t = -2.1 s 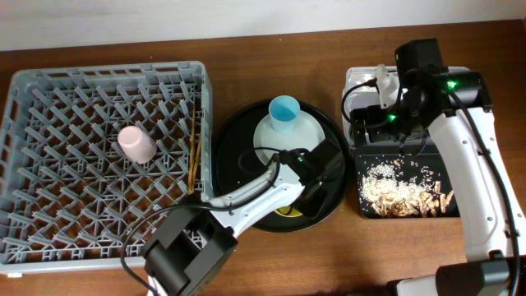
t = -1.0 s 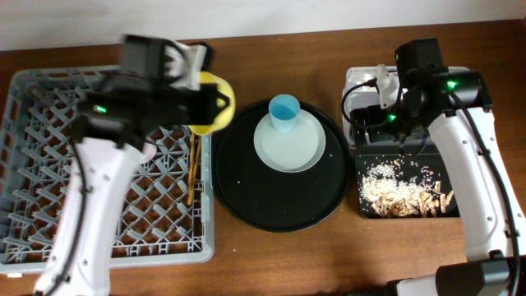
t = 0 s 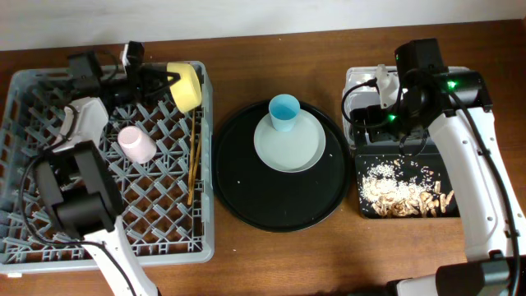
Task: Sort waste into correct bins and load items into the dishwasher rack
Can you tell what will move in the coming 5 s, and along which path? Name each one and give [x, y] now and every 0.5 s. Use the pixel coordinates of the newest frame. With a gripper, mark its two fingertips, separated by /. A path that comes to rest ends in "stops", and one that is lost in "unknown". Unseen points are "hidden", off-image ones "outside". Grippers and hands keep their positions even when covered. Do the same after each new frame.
yellow bowl: [184, 86] [181, 93] [181, 94] [181, 95] [159, 100] stops
robot's left gripper: [181, 77]/[181, 77] [150, 90]/[140, 71] [145, 63]/[161, 51] [206, 92]/[206, 92] [141, 98]/[142, 98] [146, 77]/[146, 77] [149, 86]/[149, 86] [172, 98]/[172, 98] [157, 75]/[165, 73] [156, 91]/[164, 90] [151, 107]/[161, 104]

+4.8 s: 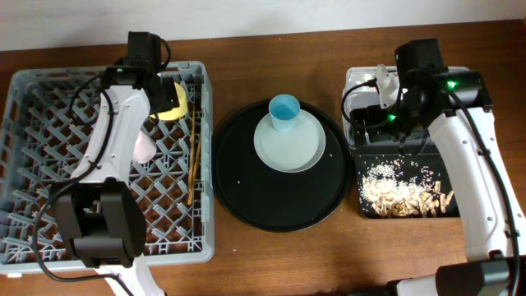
light blue cup: [284, 113] [284, 113] [284, 113] hidden hidden hidden hidden hidden [280, 128] [278, 127] [272, 123]
robot's left gripper: [153, 105]/[161, 103] [183, 80]/[198, 78] [277, 91]/[288, 93] [295, 106]/[304, 110] [292, 116]/[300, 120] [289, 120]/[289, 120] [284, 118]/[284, 118] [270, 126]/[270, 126] [273, 128]/[273, 128] [268, 126]/[268, 126] [255, 115]/[255, 115]
robot's right gripper: [351, 136]/[392, 131] [351, 136]/[392, 131] [351, 136]/[392, 131] [351, 136]/[392, 131] [351, 136]/[392, 131] [351, 136]/[392, 131] [351, 136]/[392, 131] [350, 134]/[392, 129] [325, 134]/[359, 132] [299, 178]/[304, 164] [304, 184]/[300, 158]

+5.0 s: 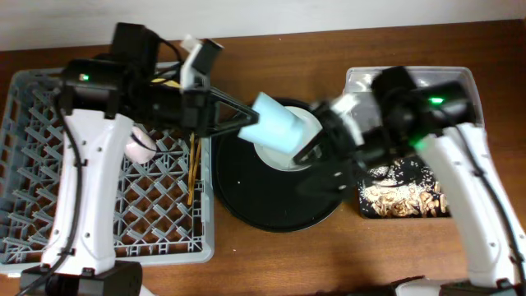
light blue cup: [272, 123] [267, 116] [284, 126] [289, 128] [292, 128] [291, 125] [291, 121] [291, 122] [289, 120] [288, 118] [285, 112]
robot's left gripper: [255, 115]/[255, 115] [250, 111]/[250, 111] [266, 121]/[266, 121] [274, 127]/[274, 127] [274, 127]/[274, 127] [274, 127]/[274, 127] [273, 126]/[273, 126] [273, 126]/[273, 126] [274, 127]/[274, 127] [275, 128]/[275, 129] [208, 92]/[209, 98]
robot's right gripper: [304, 184]/[300, 158] [327, 158]/[318, 128] [311, 162]/[299, 130] [300, 165]/[290, 135] [309, 156]/[298, 122] [308, 152]/[297, 116] [311, 138]/[301, 120] [306, 139]/[296, 121] [300, 140]/[292, 125] [298, 139]/[292, 126] [286, 125]/[297, 120]

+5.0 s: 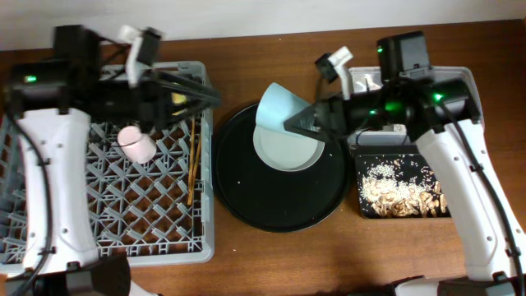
light blue cup: [285, 112] [225, 120] hidden hidden hidden hidden hidden hidden [185, 229] stops
robot's left gripper: [208, 92]/[209, 98] [98, 101]/[107, 96] [74, 126]/[98, 112] [34, 164]/[79, 150] [31, 166]/[76, 152] stops
robot's right gripper: [286, 125]/[297, 120] [223, 146]/[245, 134] [175, 197]/[192, 180] [180, 211]/[196, 195] [186, 213]/[202, 197] [183, 230]/[198, 212] [184, 242]/[199, 224] [184, 246]/[198, 227] [182, 249]/[205, 220] [270, 106]/[302, 97] [386, 98]/[428, 107]

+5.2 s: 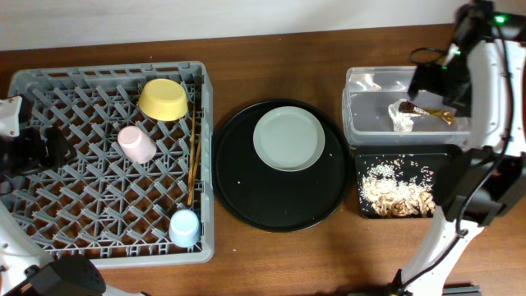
light grey plate: [289, 139] [289, 139] [290, 139] [290, 139] [288, 127] [270, 101] [185, 106] [164, 140] [169, 155] [163, 158] [161, 158]
robot's right gripper: [413, 100]/[453, 115] [382, 103]/[404, 115] [258, 136]/[282, 128] [258, 161]/[275, 154] [267, 159]/[267, 159] [229, 98]/[229, 98] [164, 94]/[164, 94] [156, 136]/[156, 136] [162, 143]/[162, 143] [158, 135]/[181, 142] [288, 134]/[329, 131]

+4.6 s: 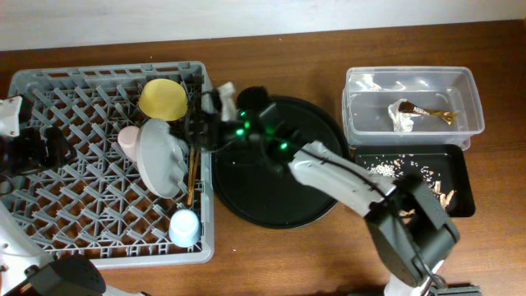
robot's left gripper: [29, 167]/[76, 153] [29, 167]/[76, 153] [29, 167]/[76, 153] [29, 167]/[76, 153] [29, 167]/[76, 153] [29, 167]/[76, 153] [29, 167]/[76, 154] [29, 167]/[76, 153] [30, 167]/[76, 153] [90, 141]/[143, 153] [138, 226]/[183, 249]
robot's right gripper: [176, 131]/[199, 141] [306, 137]/[349, 128] [321, 134]/[364, 120] [344, 82]/[398, 72] [461, 115]/outside [389, 163]/[437, 161] [370, 175]/[410, 175] stops

